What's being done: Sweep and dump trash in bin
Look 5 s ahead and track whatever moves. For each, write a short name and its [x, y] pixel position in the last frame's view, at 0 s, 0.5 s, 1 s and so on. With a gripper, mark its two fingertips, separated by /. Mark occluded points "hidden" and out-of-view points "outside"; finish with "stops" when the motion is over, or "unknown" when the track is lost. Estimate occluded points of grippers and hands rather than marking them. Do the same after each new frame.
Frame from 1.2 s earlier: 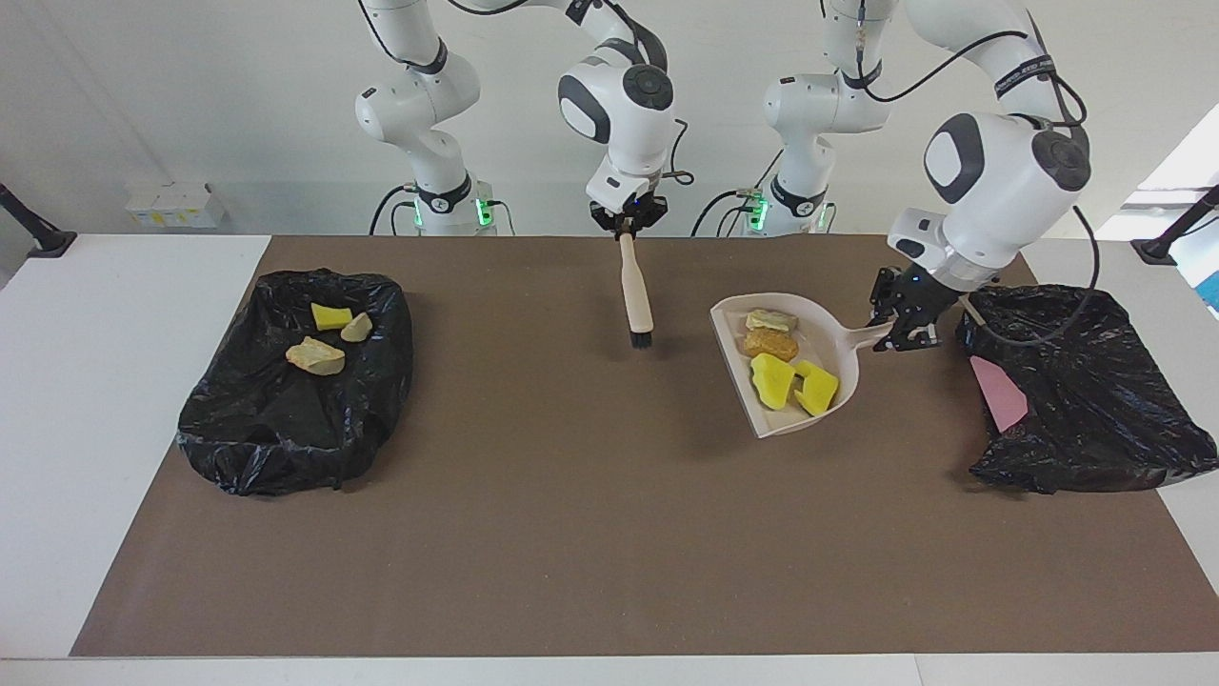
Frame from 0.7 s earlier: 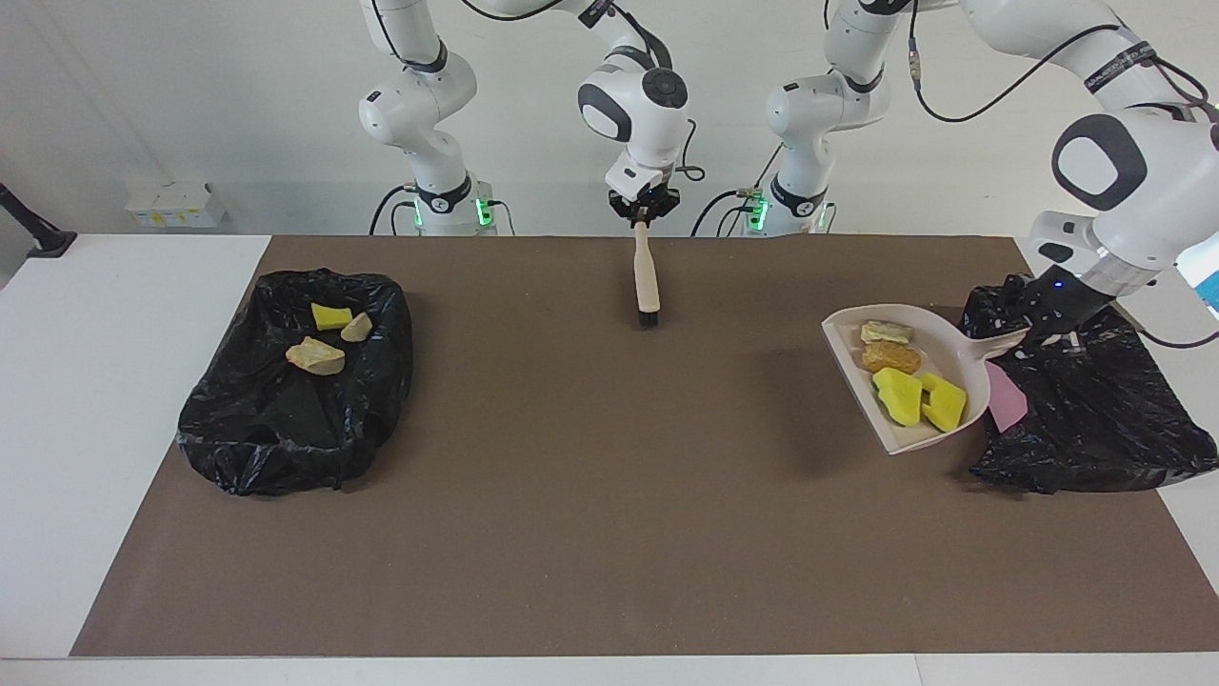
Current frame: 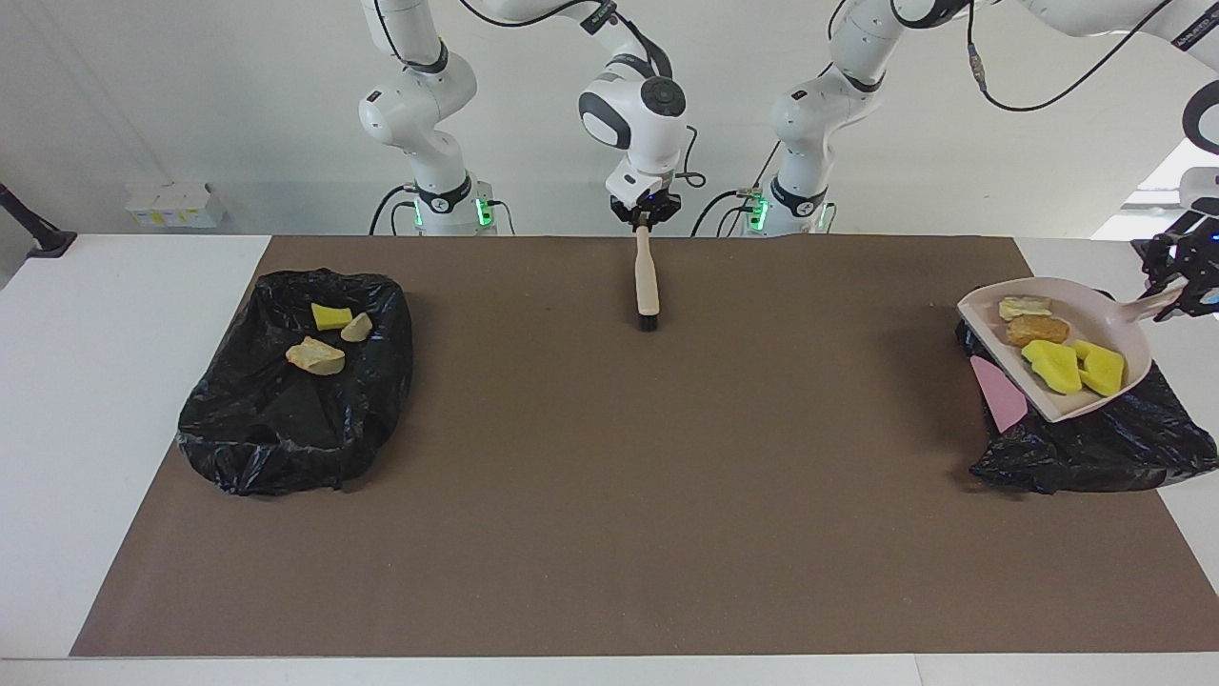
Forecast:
pale pink dustpan: [1057, 345] [1127, 347] [1152, 348] [1174, 335] [1167, 326] [1093, 342] [982, 366] [896, 385] [819, 393] [761, 411] [718, 440]
pale beige scrap: [1023, 307] [1083, 314] [1069, 337] [1056, 354] stops
orange-brown scrap: [1036, 330] [1098, 337] [1076, 365] [1047, 392] [1044, 404] stops
yellow sponge piece: [1053, 366] [1113, 373] [1108, 400] [1097, 419] stops
yellow sponge piece: [1099, 368] [1167, 370] [1153, 382] [1128, 384] [1116, 379] hidden [1116, 368] stops
robot's left gripper: [1150, 301]/[1166, 316] outside outside outside outside [1207, 269]/outside [1064, 293]/[1081, 307] [948, 299]/[968, 310] [827, 292]/[847, 298] [764, 312]/[784, 315] [696, 369]/[714, 370]
robot's right gripper: [635, 230]/[648, 230] [625, 232]/[659, 232] [603, 258]/[651, 258] [531, 269]/[588, 267] [437, 254]/[501, 259] [387, 250]/[452, 259] [367, 249]/[433, 260] [342, 245]/[409, 253] [330, 244]/[397, 251] [323, 244]/[391, 252] [318, 245]/[385, 253]

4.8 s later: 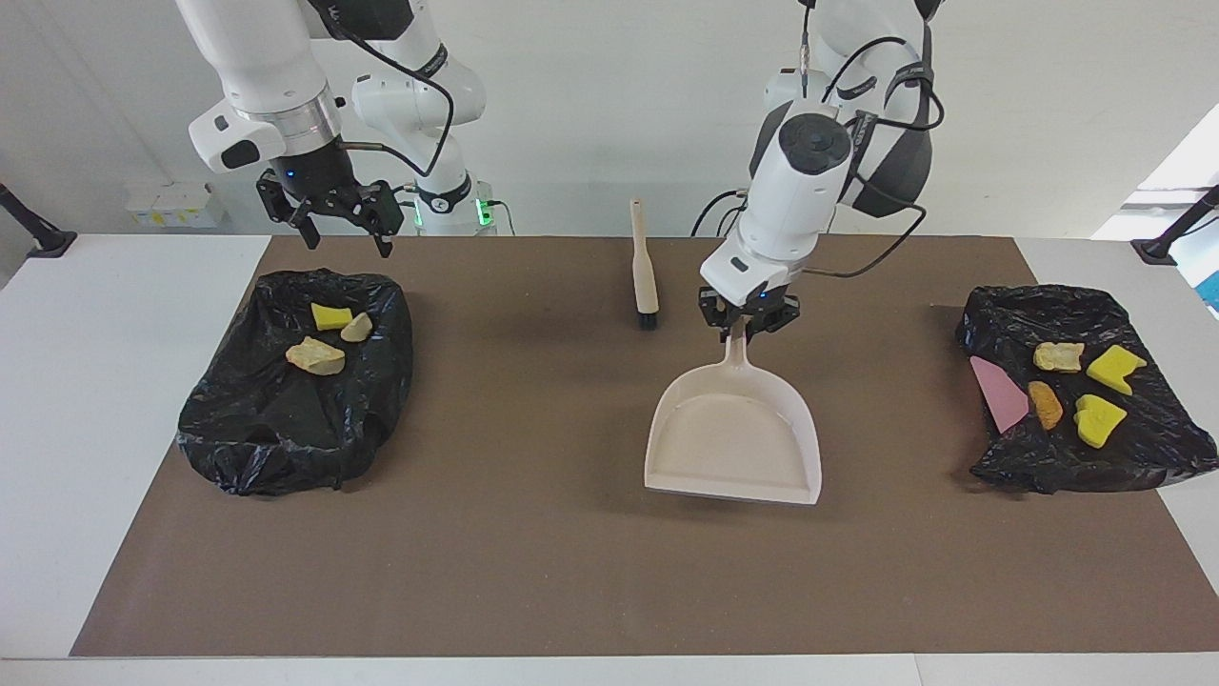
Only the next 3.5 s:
pale pink dustpan: [733, 431] [699, 451] [678, 463] stops
robot's left gripper: [725, 340]/[744, 342] [675, 386]/[692, 387] [659, 383]/[700, 385] [736, 382]/[792, 379] [855, 351]/[916, 352] [932, 312]/[995, 316] [934, 289]/[1000, 295] [937, 259]/[1004, 264]

